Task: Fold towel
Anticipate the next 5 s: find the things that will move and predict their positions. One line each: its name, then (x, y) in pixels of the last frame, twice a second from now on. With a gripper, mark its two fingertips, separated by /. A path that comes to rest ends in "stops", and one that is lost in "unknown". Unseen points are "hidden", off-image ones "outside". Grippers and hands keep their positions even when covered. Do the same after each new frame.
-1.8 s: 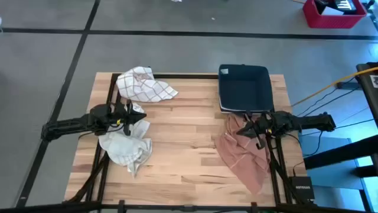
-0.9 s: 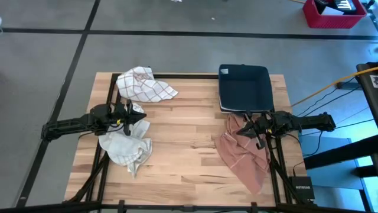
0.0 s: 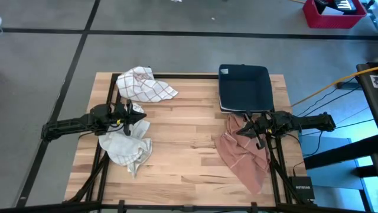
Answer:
pink checked towel: (245, 152) (245, 152) (245, 152) (245, 152) (245, 152) (245, 152) (245, 152) (245, 152) (245, 152) (244, 152) (227, 145)
robot's left gripper: (147, 116)/(147, 116) (147, 116)/(147, 116) (147, 116)/(147, 116) (146, 112)/(146, 112) (145, 115)/(145, 115) (164, 122)/(164, 122) (178, 123)/(178, 123) (188, 130)/(188, 130) stops
robot's right gripper: (236, 134)/(236, 134) (236, 134)/(236, 134) (236, 134)/(236, 134) (235, 130)/(235, 130) (239, 116)/(239, 115) (230, 126)/(230, 125) (229, 135)/(229, 134) (231, 139)/(231, 133) (235, 133)/(233, 127) (228, 127)/(228, 126) (215, 102)/(215, 101)

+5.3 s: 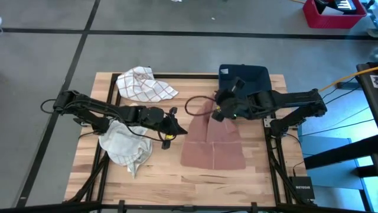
pink checked towel: (214, 138) (213, 137) (213, 137) (214, 137) (216, 136) (210, 133) (190, 120) (180, 106) (174, 113) (174, 126) (178, 136)
robot's left gripper: (188, 133)/(188, 133) (201, 128)/(202, 134) (207, 132)/(208, 138) (212, 134)/(213, 140) (214, 136)/(214, 136) (190, 142)/(190, 142) (152, 112)/(152, 112) (129, 72)/(129, 72) (131, 80)/(131, 80) (159, 102)/(159, 102) (180, 118)/(180, 118)
robot's right gripper: (215, 93)/(215, 92) (215, 90)/(215, 90) (215, 90)/(215, 90) (214, 90)/(214, 89) (214, 90)/(215, 89) (219, 89)/(219, 88) (219, 81)/(219, 81) (217, 69)/(217, 68) (208, 88)/(208, 88) (207, 99)/(208, 94) (193, 125)/(192, 117)

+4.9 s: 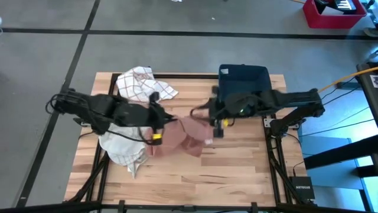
pink checked towel: (178, 135) (175, 137) (175, 138) (177, 136) (180, 136) (182, 137) (182, 138) (184, 141) (185, 140) stops
robot's left gripper: (178, 118)/(178, 118) (183, 119)/(183, 120) (182, 123)/(182, 123) (180, 122)/(180, 123) (165, 133)/(166, 139) (162, 154)/(162, 159) (161, 154)/(161, 159) (162, 155)/(162, 155) (160, 123)/(160, 123) (154, 121)/(155, 124) (156, 134)/(155, 139)
robot's right gripper: (196, 120)/(196, 111) (183, 122)/(184, 115) (183, 124)/(183, 117) (183, 119)/(183, 118) (216, 113)/(216, 113) (220, 119)/(220, 119) (217, 121)/(218, 121) (217, 123)/(218, 123) (217, 128)/(217, 128) stops

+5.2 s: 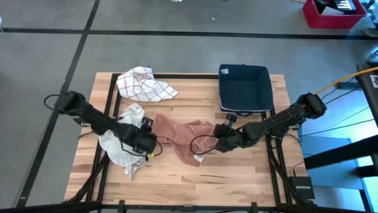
pink checked towel: (186, 138) (186, 138) (186, 138) (186, 138) (186, 138) (187, 138) (185, 134) (183, 117) (181, 101) (177, 83) (173, 66)
robot's left gripper: (152, 130)/(150, 134) (154, 128)/(152, 132) (158, 131)/(156, 135) (161, 135)/(159, 138) (158, 130)/(156, 134) (159, 127)/(159, 127) (154, 125)/(154, 125) (143, 99)/(143, 99) (115, 57)/(115, 57) (101, 40)/(101, 40) (93, 29)/(93, 29)
robot's right gripper: (215, 128)/(215, 128) (215, 128)/(215, 128) (215, 128)/(215, 128) (215, 128)/(215, 128) (215, 128)/(215, 128) (215, 128)/(215, 128) (211, 128)/(211, 127) (215, 104)/(215, 104) (237, 66)/(237, 65) (240, 41)/(240, 41) (229, 19)/(230, 19)

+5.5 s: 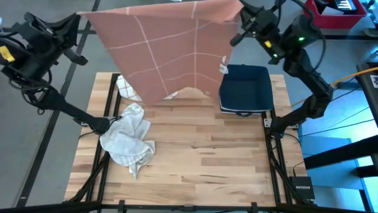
pink checked towel: (168, 49) (177, 77) (182, 113) (185, 135) (187, 153) (186, 147) (185, 135) (185, 129) stops
robot's left gripper: (81, 15)/(81, 15) (116, 63)/(116, 63) (133, 120)/(133, 120) (140, 171)/(140, 171) (142, 208)/(142, 209) (144, 177)/(144, 177) (150, 141)/(150, 141) (142, 108)/(142, 108) (140, 99)/(140, 100) (137, 98)/(140, 101) (155, 128)/(158, 135)
robot's right gripper: outside (229, 54)/(229, 53) (220, 108)/(220, 108) (224, 159)/(224, 159) (233, 200)/(233, 200) (225, 177)/(225, 177) (223, 126)/(223, 126) (220, 106)/(220, 106) (221, 98)/(222, 98) (220, 97)/(224, 94) (217, 110)/(221, 103)

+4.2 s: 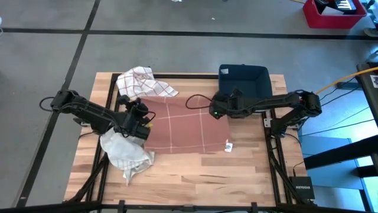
pink checked towel: (183, 125) (184, 125) (184, 128) (184, 131) (182, 137) (179, 144) (179, 146) (179, 144) (179, 144) (180, 142) (181, 141)
white towel: (128, 146) (128, 146) (126, 147) (124, 148) (123, 151) (121, 155) stops
robot's left gripper: (140, 98)/(140, 98) (137, 102)/(142, 108) (156, 136)/(159, 143) (150, 149)/(151, 156) (135, 161)/(135, 168) (155, 146)/(157, 154) (155, 146)/(157, 153) (155, 147)/(157, 154) (155, 147)/(157, 154) (155, 147)/(157, 154) (160, 148)/(161, 155)
robot's right gripper: (221, 98)/(221, 97) (221, 98)/(226, 93) (215, 125)/(218, 118) (220, 149)/(221, 142) (227, 168)/(227, 160) (204, 142)/(205, 134) (205, 133)/(205, 126) (205, 117)/(206, 110) (200, 130)/(201, 122) (204, 112)/(205, 106) (200, 131)/(201, 123)

